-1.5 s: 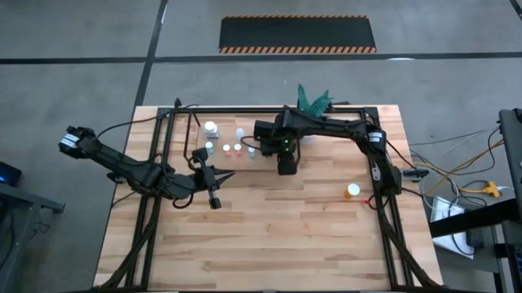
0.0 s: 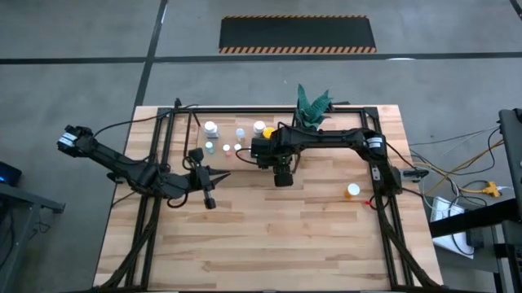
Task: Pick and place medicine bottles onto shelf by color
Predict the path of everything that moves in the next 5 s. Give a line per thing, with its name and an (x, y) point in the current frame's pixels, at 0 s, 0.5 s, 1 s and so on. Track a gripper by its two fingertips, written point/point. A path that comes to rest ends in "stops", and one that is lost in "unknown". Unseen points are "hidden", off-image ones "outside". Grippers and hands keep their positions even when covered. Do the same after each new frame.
orange bottle with white cap: (352, 191) (352, 191) (352, 191) (352, 191) (352, 191) hidden hidden hidden hidden (292, 211) hidden
robot's left gripper: (230, 172)/(230, 173) (230, 172)/(230, 173) (230, 172)/(230, 173) (230, 172)/(230, 172) (243, 179)/(243, 179) (246, 180)/(246, 180) (246, 180)/(246, 180) (246, 180)/(246, 181) (246, 180)/(246, 180) (245, 183)/(245, 183) (240, 199)/(240, 199)
robot's right gripper: (277, 167)/(277, 162) (277, 164)/(277, 158) (276, 163)/(276, 156) (277, 161)/(277, 152) (298, 182)/(298, 175) (333, 193)/(339, 186) (344, 193)/(356, 185) (342, 197)/(351, 190) (312, 206)/(318, 200) (277, 212)/(279, 202) (265, 210)/(264, 199)

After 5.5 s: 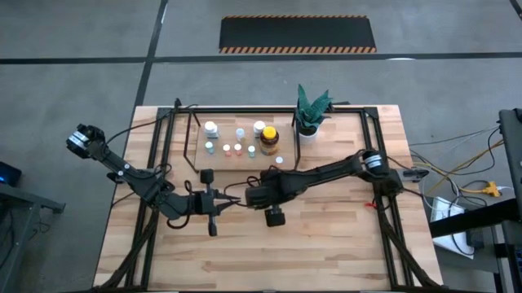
orange bottle with white cap: hidden hidden (266, 203) (266, 203) (264, 201) (252, 191) (241, 181) (230, 171) (222, 161) stops
robot's left gripper: (240, 199)/(240, 200) (241, 199)/(241, 200) (262, 210)/(263, 217) (269, 192)/(275, 208) (264, 194)/(269, 210) (264, 195)/(269, 209) (265, 197)/(268, 206) (222, 162)/(230, 168) (212, 153)/(221, 157) (211, 150)/(221, 154) (215, 152)/(224, 155)
robot's right gripper: (265, 209)/(263, 194) (277, 210)/(274, 196) (297, 200)/(296, 186) (304, 197)/(302, 183) stops

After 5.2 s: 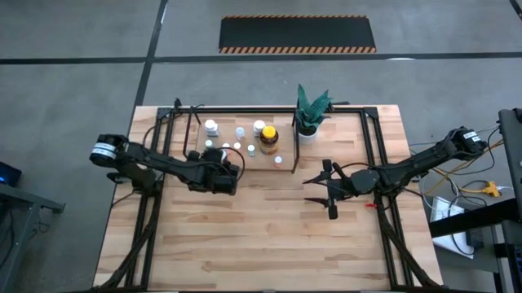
robot's left gripper: (216, 153)/(225, 156) (214, 151)/(226, 156) (216, 150)/(227, 156) (225, 156)/(226, 157) (218, 152)/(218, 152) (217, 151)/(217, 151) (225, 151)/(225, 151) (229, 192)/(229, 192) (213, 176)/(213, 176) (206, 178)/(206, 178) (205, 197)/(205, 197)
robot's right gripper: (304, 197)/(303, 184) (304, 197)/(303, 184) (304, 197)/(303, 184) (304, 197)/(303, 184) (304, 198)/(303, 184) (304, 198)/(303, 184) (305, 199)/(303, 185) (317, 192)/(316, 178) (326, 179)/(327, 165) (335, 175)/(336, 161) (338, 176)/(339, 163)

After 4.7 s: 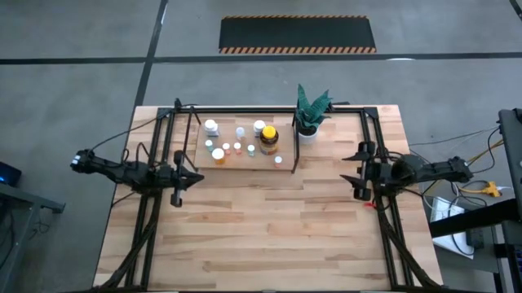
robot's left gripper: (206, 178)/(206, 178) (205, 199)/(205, 199) stops
robot's right gripper: (339, 174)/(340, 161) (338, 177)/(339, 163) (330, 169)/(333, 157) stops

